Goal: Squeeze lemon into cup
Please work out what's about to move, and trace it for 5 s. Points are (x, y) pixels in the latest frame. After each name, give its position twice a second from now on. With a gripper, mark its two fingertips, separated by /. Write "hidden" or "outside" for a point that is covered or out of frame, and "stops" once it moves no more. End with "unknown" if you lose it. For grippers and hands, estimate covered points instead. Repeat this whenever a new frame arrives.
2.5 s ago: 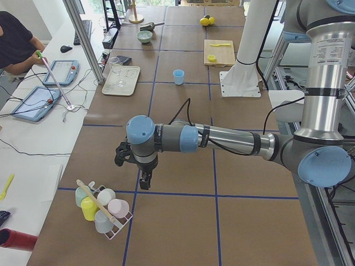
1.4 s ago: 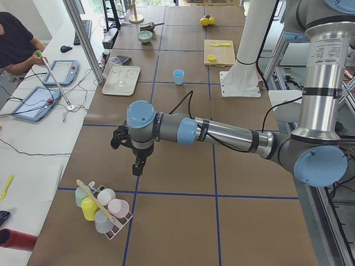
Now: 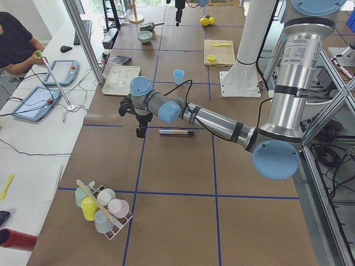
robot's left gripper: (143, 136)/(149, 122) (149, 125)/(153, 111) (152, 122)/(155, 109) (154, 122)/(158, 109) stops
robot's right gripper: (178, 26)/(180, 23) (187, 38)/(189, 34) (199, 51)/(200, 46) (208, 58)/(208, 53) (209, 61)/(210, 54) (210, 60)/(210, 54) (212, 61)/(212, 55) (212, 61)/(212, 55) (212, 61)/(212, 57) (212, 60)/(212, 56) (210, 58)/(210, 55)

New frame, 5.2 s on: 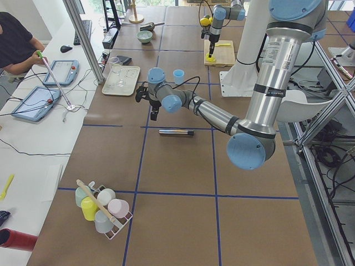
lemon slice: (210, 56) (208, 55) (205, 53) (203, 51) (199, 52) (192, 56) (185, 61) (179, 66) (178, 71) hidden hidden
robot's right gripper: (210, 57)/(210, 55) (209, 55)/(209, 53) (207, 54)/(207, 51) (204, 51)/(204, 49) (199, 52)/(200, 50) (191, 57)/(192, 54) (183, 62)/(184, 59) (178, 67)/(180, 63) (177, 69)/(179, 65) (176, 70)/(179, 64) (173, 67)/(177, 61)

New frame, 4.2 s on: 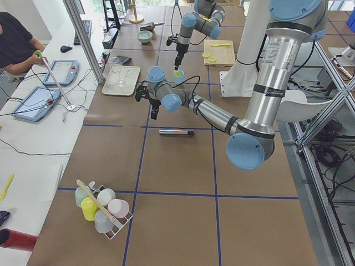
steel muddler with black tip: (176, 132) (176, 132) (176, 132) (176, 132) (176, 132) (176, 132) (175, 128) (171, 119) (165, 106) (157, 90) (149, 73)
robot's left gripper: (155, 119)/(158, 106) (155, 119)/(158, 106) (160, 125)/(162, 113) (167, 135)/(169, 123) (169, 137)/(171, 125) (171, 138)/(172, 126) (172, 135)/(172, 131) (169, 125)/(170, 121) (155, 108)/(157, 104) (143, 94)/(144, 91) (143, 73)/(145, 70)
robot's right gripper: (176, 70)/(179, 65) (176, 70)/(179, 64) (172, 63)/(175, 56) (169, 50)/(171, 44) (166, 40)/(167, 34) (165, 37)/(166, 31) (165, 36)/(166, 30) (165, 33)/(166, 27) (168, 21)/(168, 16) (174, 12)/(173, 7) (176, 7)/(175, 3)

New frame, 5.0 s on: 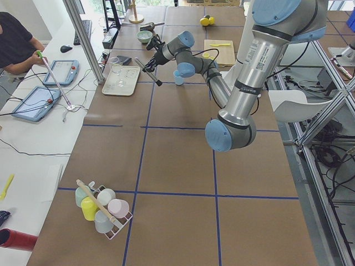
steel muddler with black tip: (148, 72) (155, 66) (161, 59) (167, 55) (171, 54) (173, 59) (176, 63) (176, 65) (176, 65) (176, 64) (173, 59)
robot's left gripper: (143, 72)/(145, 69) (144, 55)/(146, 52) (157, 51)/(158, 48) (165, 51)/(167, 48) (168, 52)/(169, 49) (171, 57)/(172, 55) (173, 62)/(174, 59) (173, 64)/(174, 61) (173, 65)/(175, 63) (174, 64)/(175, 62) (174, 54)/(176, 51)

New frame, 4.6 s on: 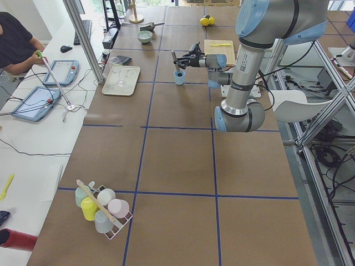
steel muddler with black tip: (176, 64) (172, 58) (167, 53) (166, 58) (169, 75) (170, 90) (171, 104) (171, 118) (171, 132) (171, 142) (172, 145)
robot's left gripper: (174, 62)/(175, 60) (174, 50)/(176, 48) (166, 41)/(169, 39) (159, 53)/(162, 51) (163, 73)/(167, 71) (163, 90)/(165, 87) (163, 104)/(164, 101) (166, 121)/(167, 118) (165, 137)/(165, 134) (167, 146)/(167, 143) (168, 148)/(169, 145)

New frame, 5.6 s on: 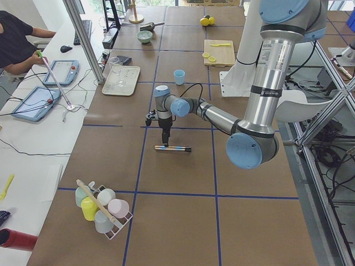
robot's left gripper: (166, 147)/(168, 138) (153, 139)/(157, 128) (143, 155)/(149, 140) (140, 191)/(149, 173) (141, 200)/(149, 180) (142, 200)/(149, 180) (145, 196)/(150, 176) (145, 194)/(151, 174) stops

